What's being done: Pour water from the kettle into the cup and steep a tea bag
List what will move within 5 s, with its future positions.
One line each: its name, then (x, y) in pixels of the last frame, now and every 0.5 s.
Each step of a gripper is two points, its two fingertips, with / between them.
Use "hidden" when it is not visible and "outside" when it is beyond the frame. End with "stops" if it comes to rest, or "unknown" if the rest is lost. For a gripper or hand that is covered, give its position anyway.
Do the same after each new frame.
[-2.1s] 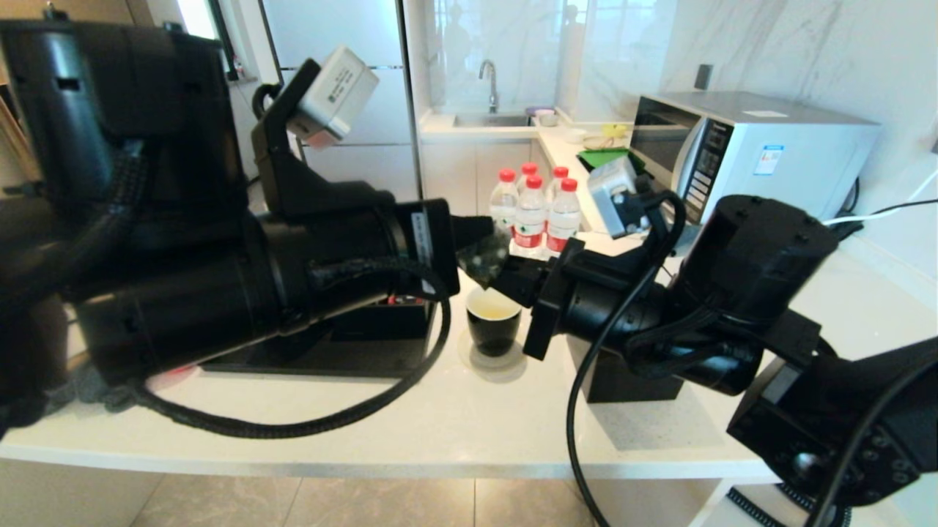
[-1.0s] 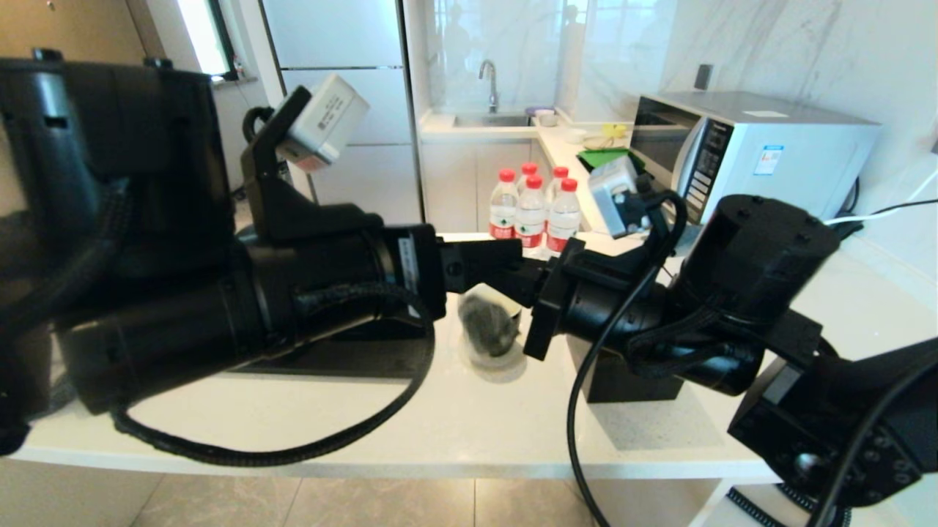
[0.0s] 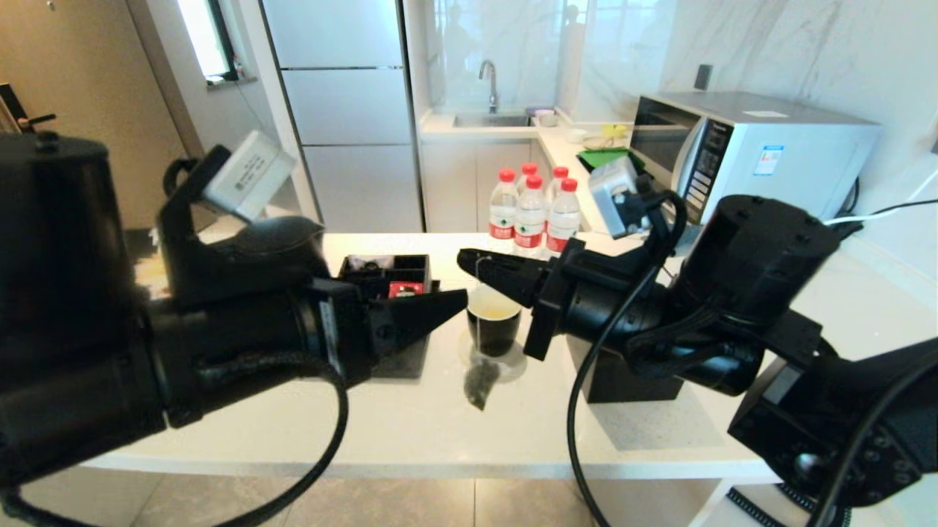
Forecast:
pyramid tea bag: (481, 382) (484, 384) (465, 372) (497, 420) (483, 423) (494, 421) (507, 418) (504, 412) (496, 406) (478, 403) (477, 395)
robot's left gripper: (381, 284)/(465, 290) (342, 347)/(422, 368) (304, 427)/(381, 455) (228, 519)/outside outside outside outside outside outside outside (37, 514)/(40, 513)
robot's right gripper: (459, 256)/(461, 255) (459, 257)/(461, 256) (461, 263)/(462, 262) (461, 268)/(462, 267) (461, 271)/(462, 270) (468, 275)/(470, 274) stops

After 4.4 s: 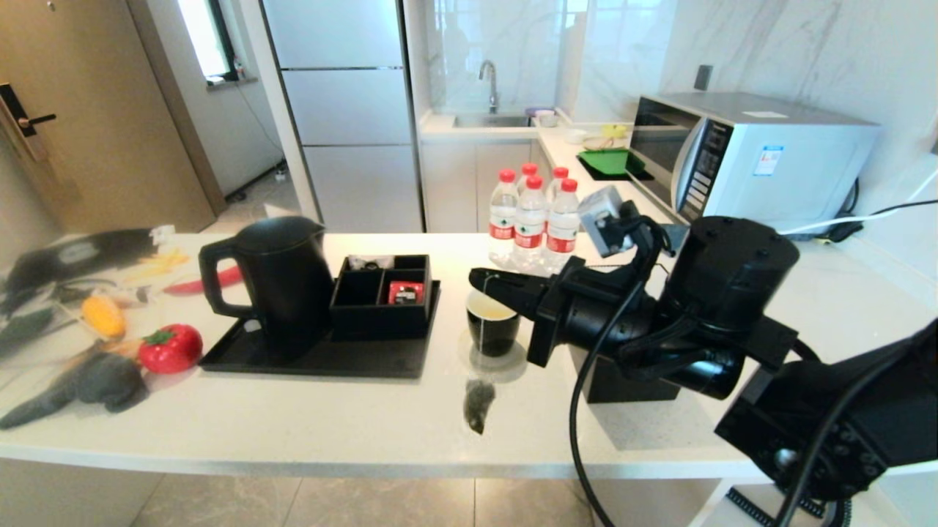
pyramid tea bag: (478, 404) (477, 397) (477, 390) (486, 389) (497, 395) (490, 372) (511, 333) (495, 317) (487, 302) (493, 304) (500, 306)
robot's left gripper: outside (42, 525)/(45, 525) (47, 519)/(49, 519) outside outside stops
robot's right gripper: (471, 275)/(472, 274) (471, 278)/(472, 277) (470, 280)/(471, 279) (469, 277)/(471, 277) (472, 272)/(473, 272) (492, 253)/(493, 253) (494, 212)/(495, 212) (492, 185)/(494, 185) (498, 185)/(499, 184) (499, 196)/(500, 196) (494, 214)/(495, 213)

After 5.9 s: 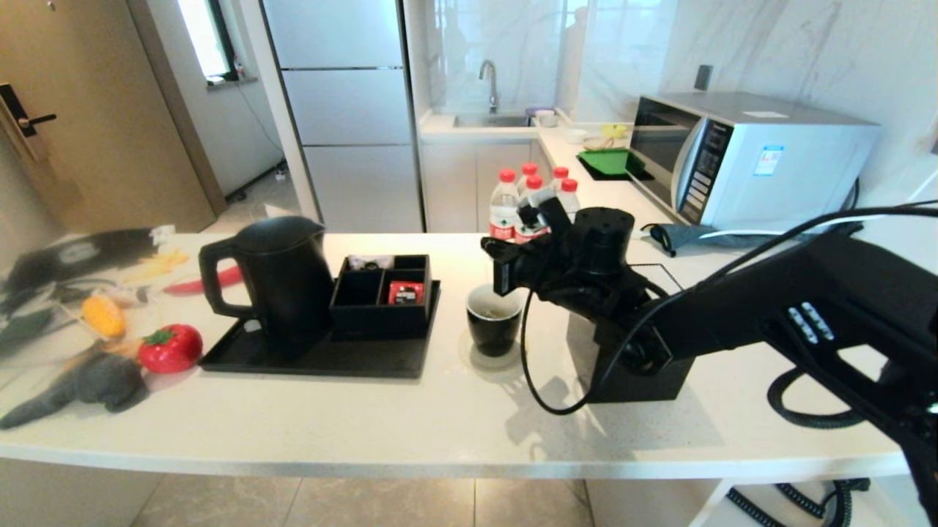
pyramid tea bag: (494, 321) (490, 309) (491, 310) (495, 320) (492, 313) (486, 304) (490, 313) (494, 323) (492, 315) (494, 302) (511, 297)
robot's right gripper: (482, 241)/(483, 241) (485, 206)/(486, 205) (486, 225)/(488, 225) (486, 251)/(487, 251) (486, 224)/(487, 223) (489, 199)/(490, 199) (487, 231)/(488, 230) (488, 260)/(489, 259) (489, 223)/(490, 223) (502, 199)/(503, 198) (525, 194)/(527, 194)

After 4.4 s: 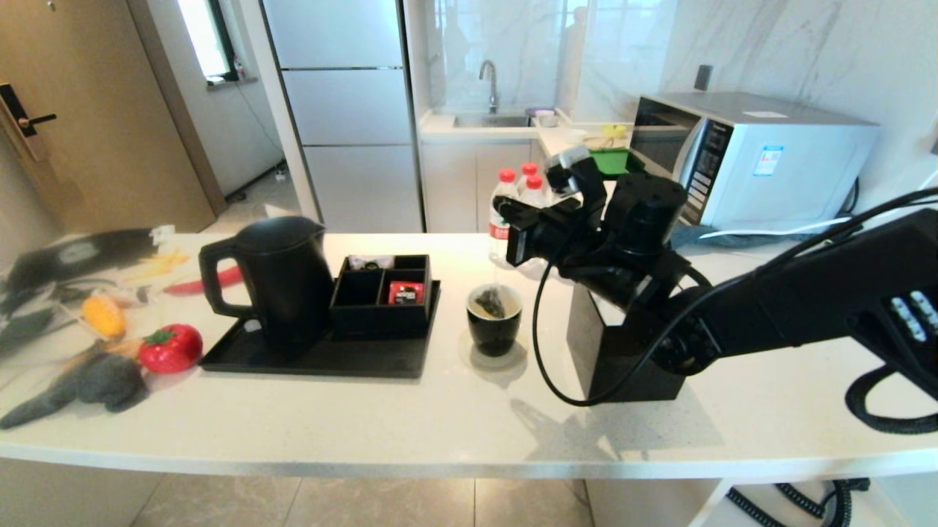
pyramid tea bag: (490, 303) (510, 298) (514, 293) (523, 291) (531, 288) (550, 273) (572, 258) (616, 259) (654, 265) (656, 273) (655, 277)
robot's right gripper: (499, 200)/(500, 200) (520, 195)/(522, 195) (534, 192)/(535, 192) (537, 187)/(538, 187) (539, 182)/(540, 182) (558, 162)/(559, 162) (584, 131)/(585, 130) (631, 132)/(632, 131) (682, 140)/(683, 140) (689, 147)/(691, 147) (679, 157)/(680, 156)

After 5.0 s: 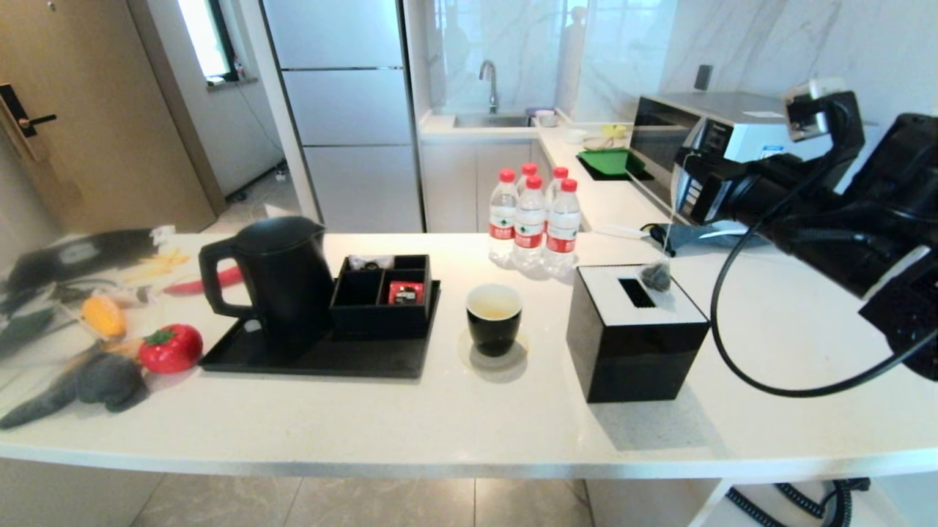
pyramid tea bag: (655, 277) (637, 275) (635, 275) (634, 276) (634, 277) (633, 278) (632, 277) (632, 276) (632, 278) (632, 282) (636, 288)
robot's right gripper: (679, 157)/(680, 156) (668, 161)/(669, 161) (658, 154)/(660, 154) (651, 166)/(653, 165) (673, 163)/(675, 163) (673, 179)/(674, 178) (665, 218)/(666, 218) (660, 165)/(661, 164) (656, 188)/(657, 188) (668, 203)/(669, 203) (681, 188)/(683, 187)

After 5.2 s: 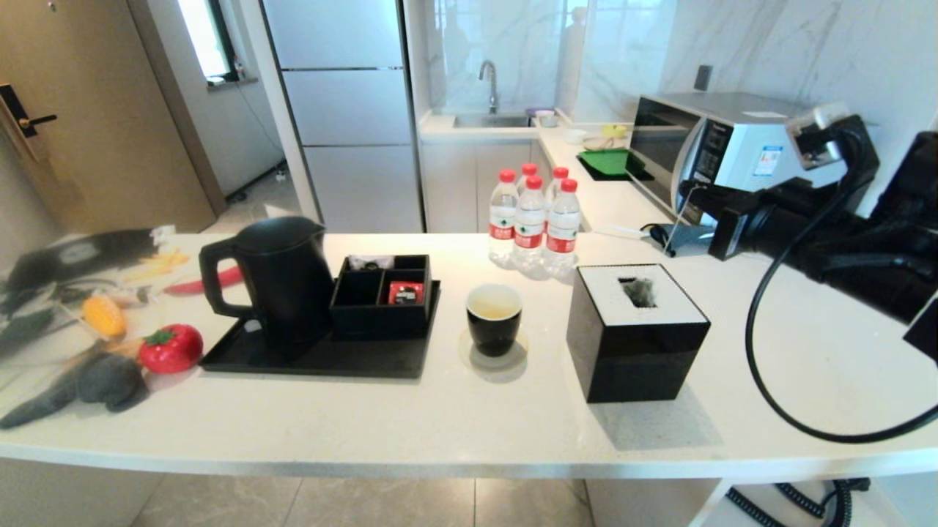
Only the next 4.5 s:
robot's right gripper: (684, 189)/(685, 189) (669, 206)/(670, 205) (656, 219)/(657, 218) (654, 223)/(687, 212) (697, 246)/(751, 231) (707, 286)/(767, 270) (706, 317)/(768, 299) (708, 336)/(771, 318) (713, 361)/(777, 340) (716, 380)/(779, 357)

